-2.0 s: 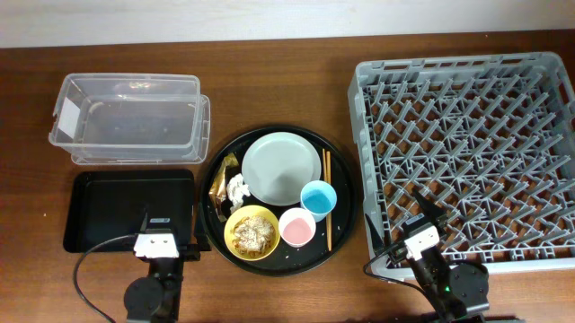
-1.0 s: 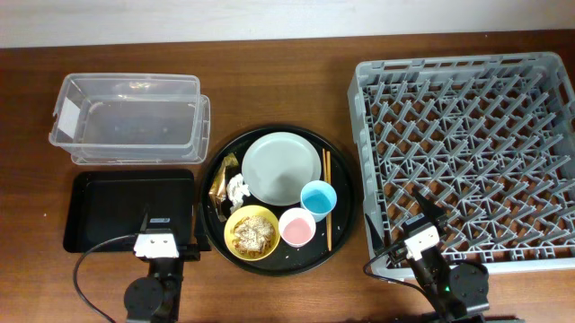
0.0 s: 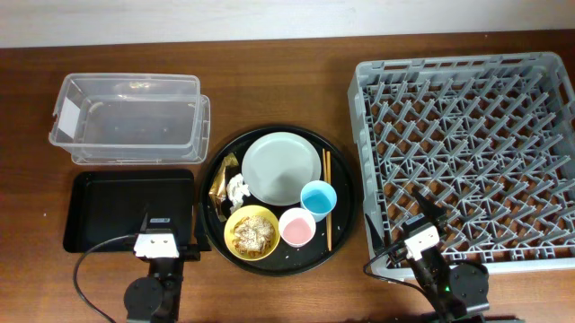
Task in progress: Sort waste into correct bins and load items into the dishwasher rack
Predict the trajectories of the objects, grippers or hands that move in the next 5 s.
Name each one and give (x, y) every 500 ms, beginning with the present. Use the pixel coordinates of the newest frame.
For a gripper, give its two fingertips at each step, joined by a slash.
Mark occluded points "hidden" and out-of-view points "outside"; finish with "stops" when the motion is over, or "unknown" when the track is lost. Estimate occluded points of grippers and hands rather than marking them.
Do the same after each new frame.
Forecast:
blue cup: (318, 200) (318, 200) (318, 200) (318, 200) (319, 201) (323, 194) (331, 181) (338, 168) (350, 172) (403, 184) (444, 188)
robot's left gripper: (150, 206)/(199, 205) (163, 197)/(212, 205) (170, 179)/(221, 189) (224, 184)/(269, 200) (295, 179)/(316, 190) (316, 184)/(316, 184) (314, 145)/(314, 145) (329, 157)/(329, 157) (330, 157)/(329, 158) (324, 150)/(325, 154) (309, 164)/(324, 162)
robot's right gripper: (368, 214)/(411, 191) (356, 226)/(395, 196) (380, 235)/(424, 206) (396, 203)/(445, 207) (424, 212)/(477, 228) (425, 219)/(479, 236) (375, 198)/(415, 184) (347, 207)/(365, 167) (347, 200)/(354, 175) (418, 206)/(443, 204) (431, 193)/(457, 199)

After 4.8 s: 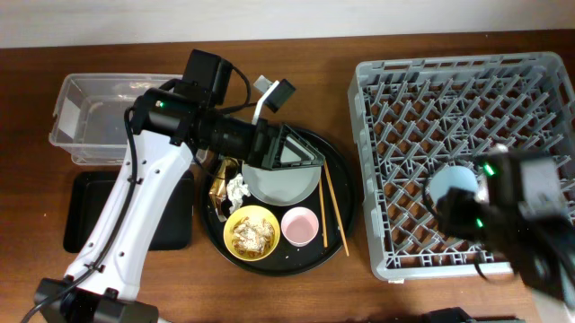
blue cup: (453, 187) (430, 190) (420, 191) (419, 190) (419, 189) (419, 189) hidden (419, 189) stops
pink cup: (299, 226) (299, 226) (299, 225) (300, 224) (301, 218) (321, 188) (332, 181) (466, 196) (490, 209) (480, 219) (475, 217)
robot's left gripper: (311, 162)/(324, 160) (305, 164)/(323, 164) (234, 174)/(277, 185) (266, 201)/(288, 208) (286, 218)/(286, 218) (309, 166)/(309, 166) (320, 173)/(321, 175) (309, 153)/(309, 164) (309, 155)/(309, 165) (309, 156)/(309, 165) (231, 179)/(275, 183)
robot's right gripper: (441, 204)/(470, 211) (415, 182)/(455, 189) (463, 205)/(519, 204) (417, 206)/(466, 210) (416, 208)/(465, 212) (369, 198)/(391, 179) (326, 203)/(331, 184) (452, 213)/(480, 221) (476, 207)/(502, 220) (465, 193)/(506, 217) (425, 231)/(471, 223)

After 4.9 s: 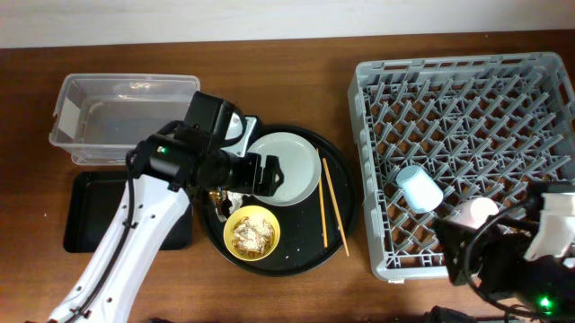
wooden chopstick: (336, 207) (336, 207) (336, 207) (358, 191) (385, 161) (379, 182) stops
wooden chopstick: (322, 198) (322, 198) (322, 198) (322, 198) (322, 198) (328, 193) (357, 164) (386, 135) (381, 161) (379, 181) (379, 181)
grey plate: (281, 169) (281, 169) (281, 169) (281, 169) (281, 169) (281, 169) (281, 171) (281, 173) (279, 176) (277, 179) (317, 163)
gold wrapper: (222, 184) (222, 184) (222, 184) (222, 184) (222, 184) (222, 185) (223, 190) (225, 194) stops
crumpled white napkin: (237, 191) (237, 191) (237, 191) (237, 191) (237, 191) (237, 192) (238, 196) (239, 201) (237, 203) (235, 205) (234, 213)
food scraps: (252, 235) (252, 235) (252, 235) (252, 235) (252, 235) (253, 236) (256, 240) (259, 244) stops
robot's left gripper: (243, 176)/(286, 180) (159, 175)/(217, 173) (153, 180)/(212, 178) stops
robot's right gripper: (438, 221)/(486, 219) (343, 205)/(376, 196) (330, 210)/(343, 207) (359, 159)/(360, 159) (374, 152)/(397, 149) (320, 219)/(338, 214) (336, 219)/(337, 219) (390, 162)/(390, 162) (318, 180)/(343, 174) (316, 184)/(316, 184) (317, 183)/(317, 183)

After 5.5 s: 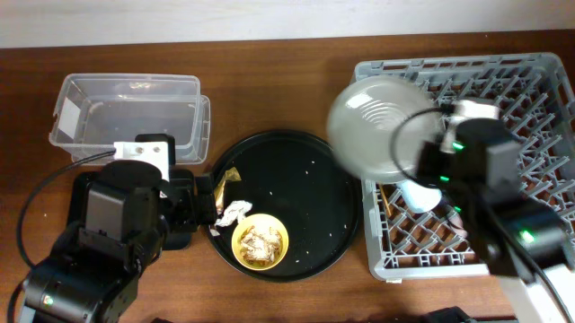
grey plate: (384, 129) (483, 122) (476, 124) hidden (462, 127) stops
gold wrapper: (222, 197) (222, 197) (222, 197) (222, 197) (222, 197) (222, 197) (222, 197) (222, 197) (221, 188) (225, 153) (201, 140)
robot's left gripper: (153, 180)/(212, 178) (153, 180)/(212, 178) (153, 180)/(212, 178) (153, 180)/(212, 178) (153, 180)/(212, 178) (153, 180)/(212, 178) (153, 180)/(212, 178) (174, 173)/(229, 169) (218, 184)/(246, 187) (221, 121)/(221, 121) (166, 128)/(193, 121)
robot's right gripper: (442, 138)/(442, 139) (526, 122)/(526, 122) (502, 113)/(514, 112) (348, 180)/(377, 168) (320, 208)/(365, 190) (400, 206)/(452, 191) (381, 205)/(426, 191) stops

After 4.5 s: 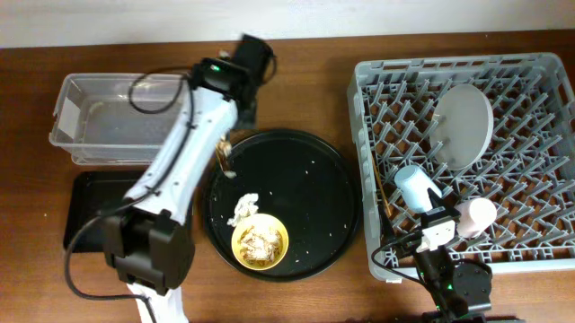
gold wrapper: (225, 153) (201, 140) (178, 128) (178, 128) (178, 128) hidden (178, 128) stops
crumpled white napkin: (243, 209) (243, 209) (242, 208) (223, 181) (152, 108) (116, 109) stops
yellow bowl: (260, 241) (260, 241) (260, 241) (260, 241) (260, 241) (260, 241) (257, 238) (229, 195) (165, 177) (135, 186) (165, 183)
food scraps: (260, 244) (260, 244) (260, 244) (260, 244) (260, 244) (260, 244) (257, 241) hidden (144, 181) (138, 213) (135, 222)
robot's left gripper: (221, 121)/(221, 121) (166, 128)/(193, 121) (230, 194)/(260, 195) (242, 188)/(245, 188) (150, 106)/(196, 95) (255, 205)/(290, 211) (276, 242)/(287, 245) (266, 218)/(266, 218) (172, 164)/(172, 164) (135, 181)/(135, 181) (143, 181)/(143, 181)

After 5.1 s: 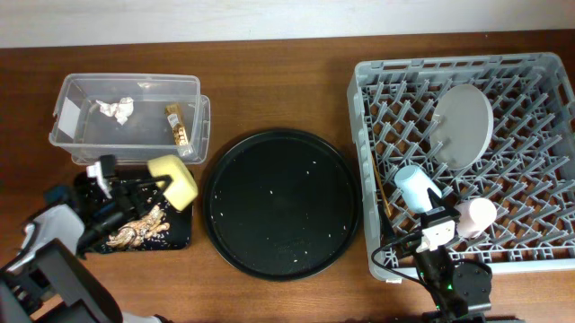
yellow bowl: (173, 182) (223, 158) (279, 164) (312, 172) (311, 170) (314, 168) (322, 156) (407, 118) (408, 114) (394, 119) (388, 123)
robot's left gripper: (170, 178)/(170, 178) (176, 178)/(176, 178) (325, 102)/(327, 102) (354, 101)/(359, 99) (288, 164)/(304, 165) (323, 190)/(335, 201) (324, 194)/(324, 194) (419, 95)/(419, 95) (417, 108)/(417, 108) (372, 109)/(387, 85) (254, 143)/(298, 133)

